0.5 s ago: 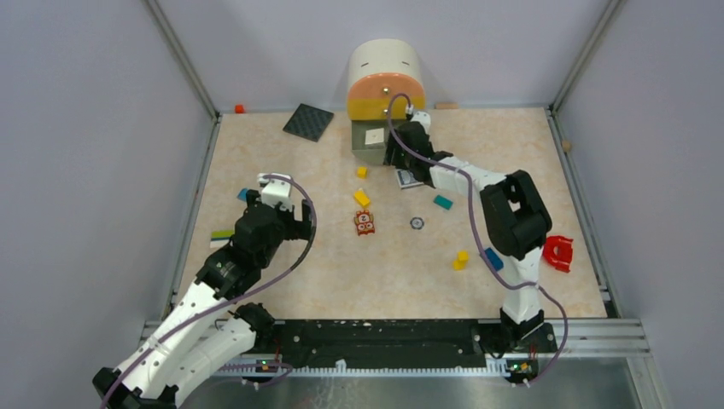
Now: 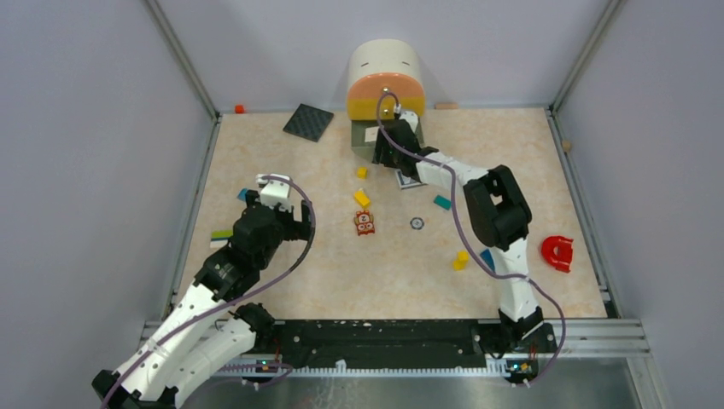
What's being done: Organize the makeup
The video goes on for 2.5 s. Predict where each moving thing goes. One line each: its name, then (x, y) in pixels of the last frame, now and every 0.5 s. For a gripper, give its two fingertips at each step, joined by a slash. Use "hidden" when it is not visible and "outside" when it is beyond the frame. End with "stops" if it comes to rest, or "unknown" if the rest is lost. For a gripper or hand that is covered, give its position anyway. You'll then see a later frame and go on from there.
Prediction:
robot's right gripper: (375, 156)/(393, 158) (369, 136)/(387, 139) (377, 131)/(393, 134) (386, 142)/(404, 143) (420, 190)/(451, 190) (462, 218)/(497, 224)

